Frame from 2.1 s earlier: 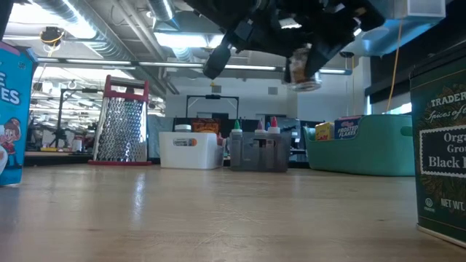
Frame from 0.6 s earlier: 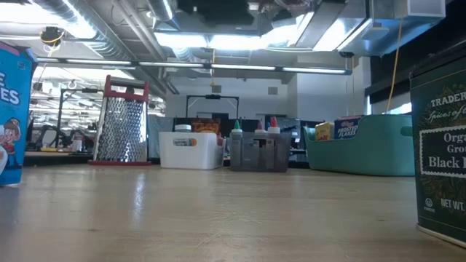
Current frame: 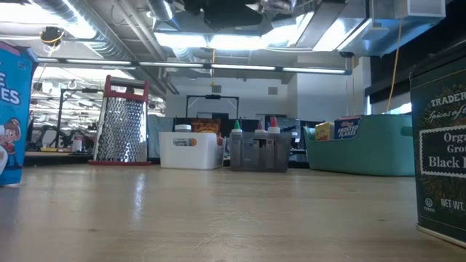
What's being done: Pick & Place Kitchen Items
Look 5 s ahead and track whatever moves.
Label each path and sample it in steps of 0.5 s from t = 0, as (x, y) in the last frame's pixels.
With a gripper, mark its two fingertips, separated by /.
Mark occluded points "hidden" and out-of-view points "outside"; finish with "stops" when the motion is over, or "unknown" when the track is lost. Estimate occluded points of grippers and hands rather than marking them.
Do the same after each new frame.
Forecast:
small clear spice jar: (277, 4) (273, 4) (265, 4) (263, 4) hidden hidden hidden hidden hidden hidden hidden
robot's left gripper: (260, 18)/outside (278, 16)/outside (282, 16)/outside (280, 16)/(277, 5) (281, 12)/(278, 2) (281, 11)/(278, 0) (282, 9)/outside outside outside outside outside

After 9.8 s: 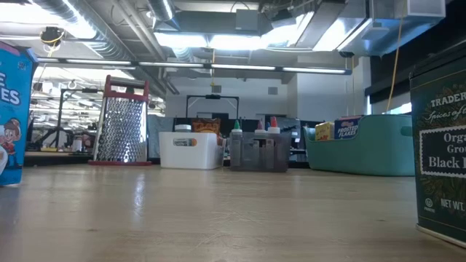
robot's left gripper: outside outside outside outside outside outside outside outside outside/(217, 10) outside/(219, 12) outside
robot's right gripper: outside outside outside outside outside/(241, 4) outside/(232, 14) stops

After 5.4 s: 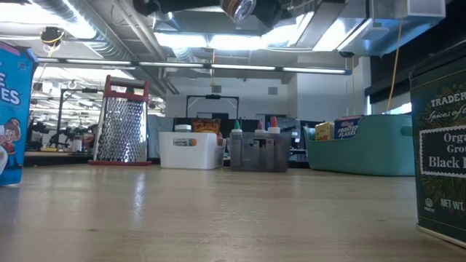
small clear spice jar: (237, 6) (237, 6) (236, 6) (236, 7) (235, 7) (221, 32) (200, 69) (186, 97) hidden hidden hidden
robot's left gripper: outside/(220, 3) outside/(231, 13) outside/(230, 18) outside/(234, 17) (250, 2)/(236, 15) (240, 30)/(229, 41) (210, 81)/(204, 88) (191, 112)/(193, 114) (178, 137)/(182, 138) (180, 141)/(184, 142) (183, 150)/(187, 151)
robot's right gripper: outside/(232, 16) outside/(231, 12) outside/(231, 13) outside/(231, 12) outside/(230, 12) (230, 2)/(235, 31) (256, 22)/(259, 47) (265, 33)/(268, 44) (269, 53)/(270, 58) stops

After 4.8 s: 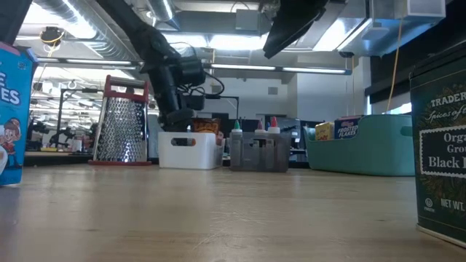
robot's left gripper: (182, 149)/(185, 150) (183, 147)/(187, 149) (192, 80)/(196, 76) (157, 33)/(153, 20) (123, 32)/(111, 19) (119, 23)/(106, 10) (132, 16)/(124, 13) (149, 17)/(146, 22) (176, 26)/(171, 27) (183, 32)/(177, 31) (186, 36)/(179, 34)
robot's right gripper: (267, 52)/(268, 57) (270, 64)/(270, 66) (266, 59)/(267, 59) (282, 45)/(267, 53) (282, 40)/(268, 51) outside/(277, 39) outside outside outside (382, 33)/outside (420, 62)/outside

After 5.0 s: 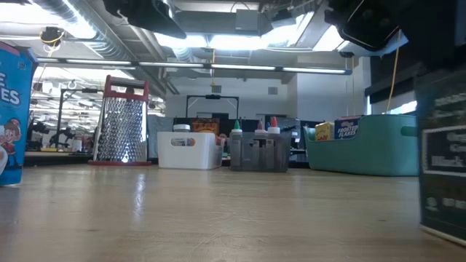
dark green black pepper tin: (444, 145) hidden hidden (383, 64) (305, 58) (246, 20) hidden hidden hidden hidden hidden
robot's left gripper: (185, 37)/(179, 36) (186, 38)/(180, 37) (186, 34)/(177, 30) (185, 29)/(174, 25) (195, 10)/(184, 8) outside/(180, 4) outside (194, 4)/(194, 25) outside/(194, 8) outside outside
robot's right gripper: (422, 63)/outside outside outside (353, 32)/(371, 52) (315, 34)/(329, 42) (247, 2)/(258, 7) outside outside outside outside outside

